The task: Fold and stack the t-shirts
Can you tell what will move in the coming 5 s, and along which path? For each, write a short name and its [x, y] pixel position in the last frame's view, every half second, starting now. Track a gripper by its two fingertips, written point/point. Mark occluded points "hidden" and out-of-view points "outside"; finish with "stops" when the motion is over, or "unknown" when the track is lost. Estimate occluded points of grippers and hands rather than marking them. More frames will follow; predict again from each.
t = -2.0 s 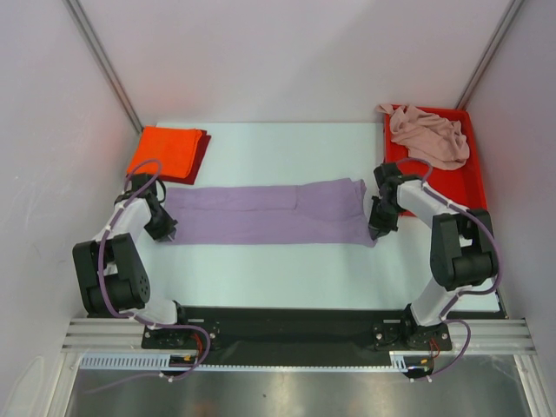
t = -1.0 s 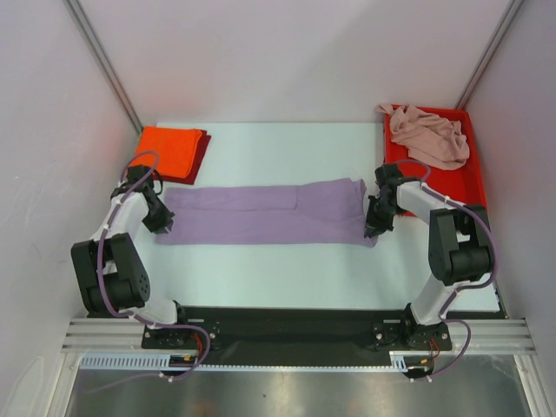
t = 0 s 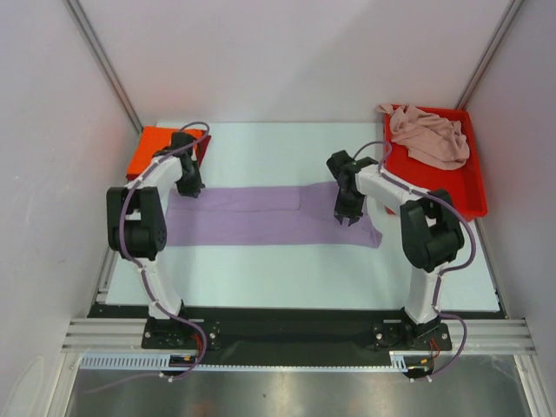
purple t-shirt: [270, 215] [269, 212] [259, 204] [270, 206] [272, 213] [274, 213] [275, 213] [285, 213] stops
robot's left gripper: [197, 196]/[197, 196] [192, 204]/[192, 204] [195, 211]/[195, 211] [232, 241]/[232, 241] [255, 228]/[259, 228] [290, 157]/[290, 157] [290, 184]/[290, 184] [280, 175]/[280, 175] [289, 166]/[289, 166] [296, 159]/[296, 159] [307, 150]/[307, 150]
robot's right gripper: [343, 222]/[349, 224] [338, 221]/[350, 222] [320, 183]/[335, 182] [313, 159]/[334, 160] [307, 172]/[327, 173] [280, 232]/[280, 232] [266, 253]/[266, 253] [309, 236]/[309, 236] [317, 223]/[327, 224] [320, 156]/[325, 158] [324, 166]/[328, 168]

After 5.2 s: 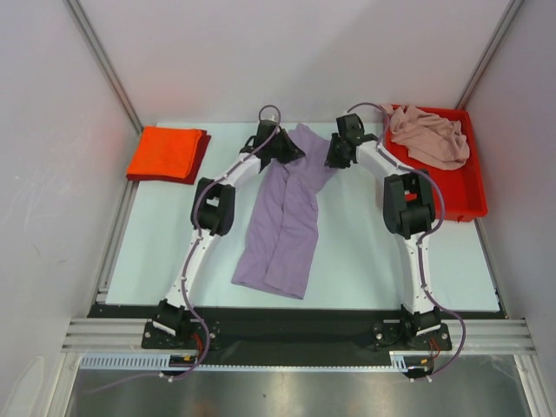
robot's left gripper: [304, 155]/[304, 155] [274, 152]/[274, 152] [290, 147]/[291, 146] [245, 147]/[258, 143] [223, 242]/[240, 238] [224, 267]/[238, 261] [230, 277]/[243, 270] [238, 276]/[245, 272] [242, 284]/[242, 284] [232, 293]/[245, 283] [238, 291]/[250, 282]
robot's right gripper: [326, 165]/[330, 166] [316, 149]/[321, 151] [299, 167]/[303, 168] [300, 153]/[312, 157] [306, 197]/[329, 198] [311, 283]/[330, 287] [305, 288]/[319, 292] [297, 288]/[304, 292] [323, 285]/[326, 286] [319, 291]/[339, 289] [302, 286]/[320, 287]

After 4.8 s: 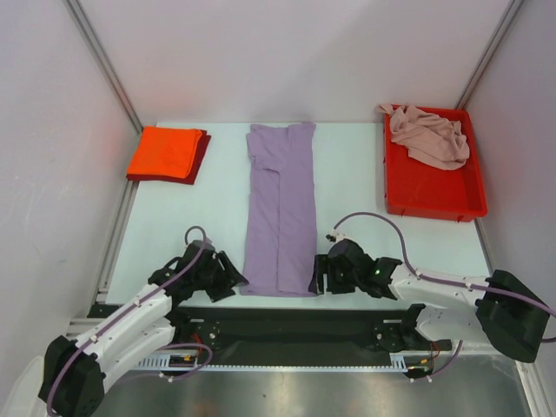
purple t-shirt: [281, 210] [281, 210] [281, 210] [281, 218] [281, 211] [281, 193] [281, 189] [281, 185] stops
robot's left gripper: [234, 293]/[247, 283] [240, 291]/[250, 283] [241, 291]/[246, 287] [241, 296]/[241, 296] [238, 290]/[238, 290] [252, 211]/[252, 211] [253, 198]/[253, 198] [255, 182]/[255, 182] [254, 183]/[257, 182] [248, 176]/[248, 176] [267, 196]/[267, 196]
robot's right gripper: [309, 289]/[328, 288] [304, 286]/[319, 289] [306, 289]/[317, 292] [319, 301]/[319, 301] [316, 290]/[316, 290] [309, 216]/[309, 216] [308, 201]/[308, 201] [307, 187]/[307, 187] [307, 181]/[310, 182] [315, 186]/[323, 187] [300, 192]/[300, 192]

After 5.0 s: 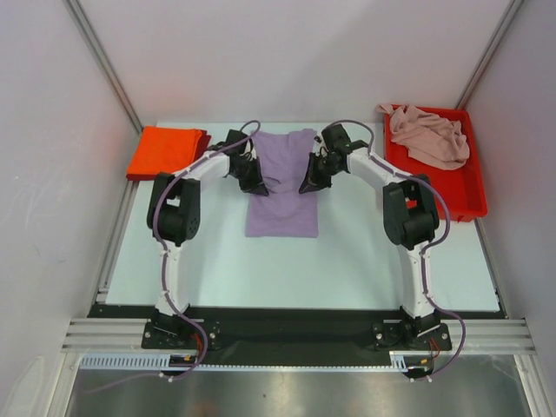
purple t-shirt: [281, 184] [281, 184] [281, 184] [281, 184] [281, 183] [281, 183] [281, 183] [281, 183] [281, 184] [281, 193] [282, 217]
robot's left gripper: [268, 194]/[268, 194] [265, 169]/[265, 169] [260, 166]/[261, 165] [258, 186]/[258, 186] [246, 180]/[247, 180] [228, 215]/[246, 207] [238, 240]/[253, 230] [245, 236]/[255, 227] [248, 234]/[253, 229] [246, 244]/[246, 244] [244, 272]/[244, 272]
robot's right gripper: [300, 192]/[300, 192] [299, 186]/[299, 186] [305, 186]/[305, 186] [310, 184]/[310, 184] [314, 172]/[315, 173] [319, 209]/[337, 217] [314, 227]/[326, 235] [306, 225]/[318, 234] [307, 227]/[315, 234] [311, 242]/[311, 242] [316, 275]/[316, 275]

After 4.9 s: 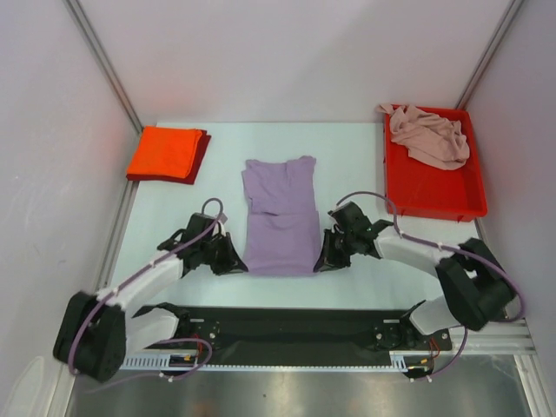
purple t-shirt: [281, 218] [285, 216] [285, 209] [285, 202] [285, 198] [284, 196] [284, 195] [284, 194] stops
robot's left gripper: [246, 269]/[246, 269] [242, 254]/[242, 254] [251, 184]/[251, 184] [254, 173]/[254, 173] [256, 165]/[256, 165] [240, 156]/[252, 150] [267, 172]/[267, 172] [275, 179]/[275, 179] [266, 160]/[266, 160] [241, 142]/[246, 139] [226, 207]/[233, 204]
robot's right gripper: [316, 270]/[316, 270] [318, 255]/[318, 255] [317, 192]/[317, 192] [314, 181]/[314, 181] [313, 175]/[313, 175] [317, 158]/[330, 165] [295, 182]/[295, 182] [294, 180]/[294, 180] [306, 164]/[306, 164] [326, 155]/[334, 159] [294, 187]/[298, 187]

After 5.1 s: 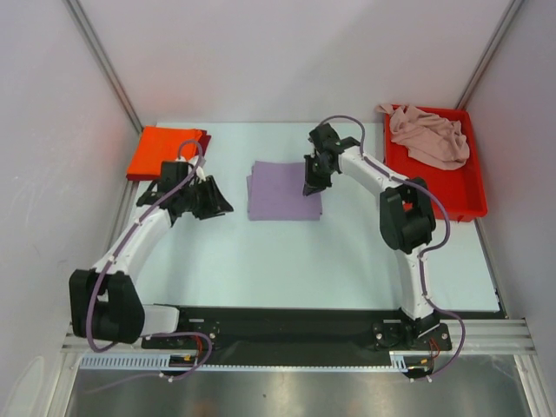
purple t-shirt: [285, 191] [290, 194] [290, 194] [291, 194] [291, 194] [292, 193] [294, 192] [294, 191] [292, 191] [264, 175] [221, 161]
robot's left gripper: [225, 212]/[232, 209] [222, 219]/[230, 216] [203, 217]/[213, 213] [181, 226]/[192, 217] [178, 237]/[193, 221] [224, 227]/[236, 208] [255, 203]/[264, 181] [263, 201]/[272, 180] [273, 187]/[273, 187] [254, 164]/[254, 164] [199, 136]/[199, 136]
robot's right gripper: [305, 194]/[307, 194] [324, 212]/[328, 212] [281, 201]/[304, 186] [258, 232]/[270, 208] [268, 214]/[269, 213] [277, 197]/[277, 197] [277, 197]/[277, 197] [274, 198]/[274, 198] [270, 201]/[273, 198] [300, 207]/[323, 197] [323, 232]/[346, 223]

